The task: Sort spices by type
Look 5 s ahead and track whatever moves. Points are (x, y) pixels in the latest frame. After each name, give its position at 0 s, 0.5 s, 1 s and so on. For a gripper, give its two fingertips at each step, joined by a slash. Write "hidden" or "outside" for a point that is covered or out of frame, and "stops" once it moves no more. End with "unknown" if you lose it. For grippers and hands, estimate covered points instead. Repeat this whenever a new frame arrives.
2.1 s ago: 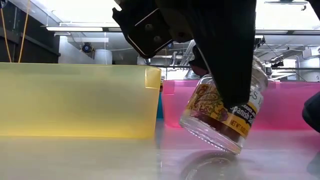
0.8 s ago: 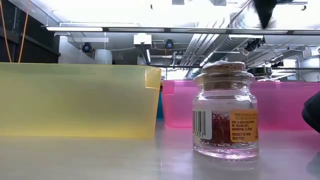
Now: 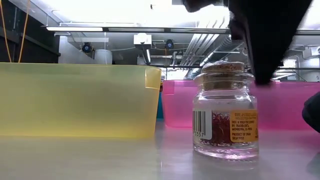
glass saffron jar with cork lid: (226, 110) (201, 110) (129, 108) (114, 108) (56, 108) (27, 107) (27, 107) (23, 108) (4, 108) hidden hidden
yellow plastic bin: (78, 100) (78, 100) (78, 100) (78, 100) (73, 101) (70, 101) stops
robot's left gripper: outside outside outside outside outside outside outside (90, 66)/(90, 66) (31, 97)/(31, 97) outside outside
robot's right gripper: (256, 80)/(256, 80) (249, 98)/(249, 98) (139, 57)/(139, 57) (162, 96)/(162, 96) (100, 82)/(100, 82) (131, 53)/(131, 53) outside outside outside outside outside

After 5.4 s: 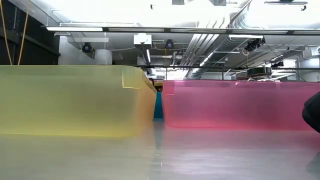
robot's right gripper: outside outside outside outside outside outside outside (292, 0)/(292, 0) stops

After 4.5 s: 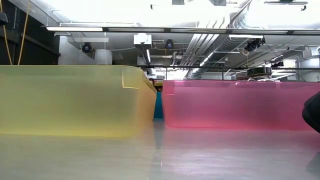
robot's left gripper: outside outside outside outside outside outside (50, 0)/(50, 0) outside (74, 19)/(74, 19) (80, 39)/(80, 39) (80, 40)/(80, 40)
robot's right gripper: outside outside outside outside (287, 1)/(287, 1) (287, 1)/(287, 1) outside outside outside outside (259, 19)/(259, 19)

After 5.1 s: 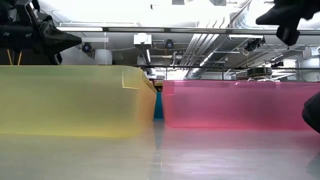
robot's left gripper: (80, 40)/(80, 40) (80, 40)/(80, 40) (80, 40)/(80, 40) (80, 40)/(80, 40) (80, 40)/(80, 40) (80, 36)/(80, 36) (80, 38)/(80, 38) (74, 36)/(74, 36) stops
robot's right gripper: (256, 22)/(256, 22) (260, 22)/(260, 22) (253, 31)/(253, 31) (250, 50)/(250, 50) (248, 52)/(248, 52) (250, 46)/(250, 46) stops

